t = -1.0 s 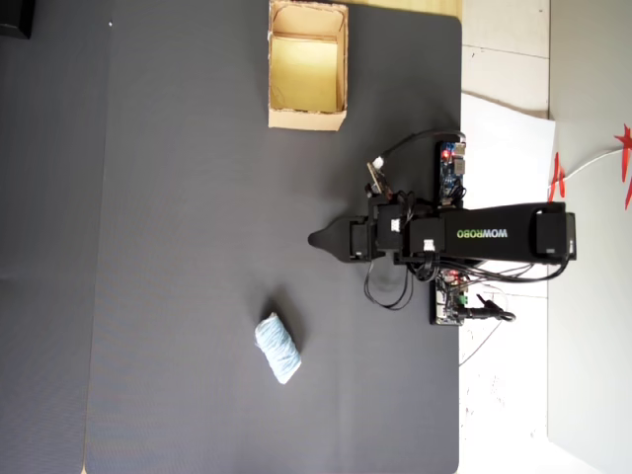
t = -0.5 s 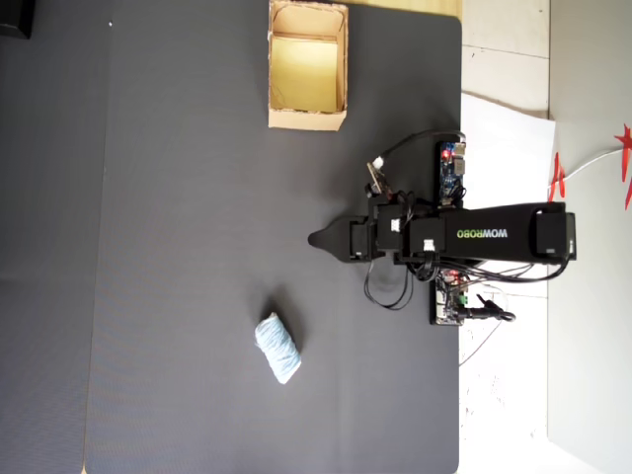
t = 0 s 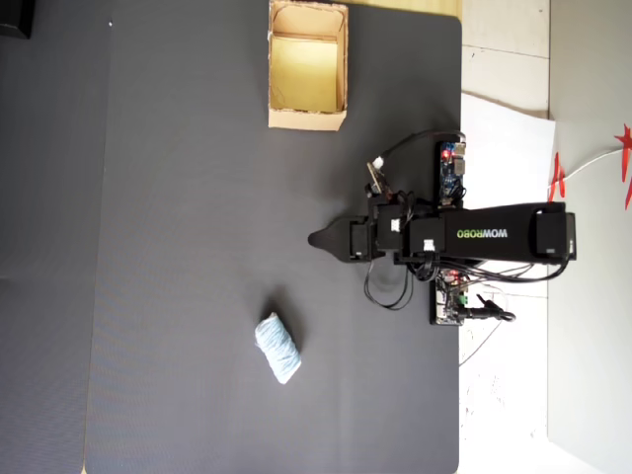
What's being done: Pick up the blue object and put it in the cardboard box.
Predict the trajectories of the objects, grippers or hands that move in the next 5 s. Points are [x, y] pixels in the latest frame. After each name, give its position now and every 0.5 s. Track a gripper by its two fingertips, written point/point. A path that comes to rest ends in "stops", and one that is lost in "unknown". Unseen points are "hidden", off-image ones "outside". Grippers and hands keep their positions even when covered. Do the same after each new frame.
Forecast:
light blue yarn spool: [278, 349] [278, 349] [278, 349] [278, 349] [278, 349] [278, 349] [278, 349] [278, 349] [278, 349] [276, 349] [270, 323]
black robot gripper: [309, 239]/[316, 239] [310, 249]/[317, 249] [310, 259]/[317, 258] [311, 270]/[318, 268] [324, 316]/[330, 309] [321, 338]/[333, 315] [293, 361]/[314, 335] [267, 361]/[298, 340] [261, 359]/[292, 343] [263, 355]/[286, 344] [258, 324]/[281, 317]

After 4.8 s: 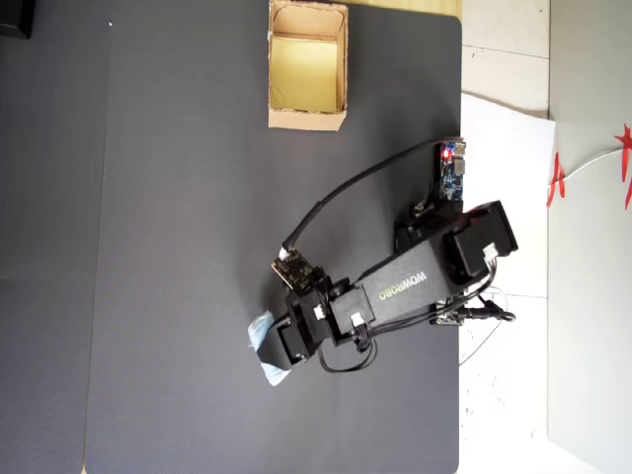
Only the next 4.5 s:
light blue yarn spool: [270, 349] [272, 283] [281, 182] [293, 89] [306, 64] [310, 72] [313, 84] stops
black robot gripper: [257, 353]/[280, 343] [261, 281]/[281, 278] [274, 170]/[291, 182] [290, 71]/[303, 94] [305, 40]/[314, 72] [299, 97]/[307, 118] [288, 172]/[296, 178] [297, 215]/[304, 217] [308, 244]/[315, 244] [308, 244]/[315, 244]

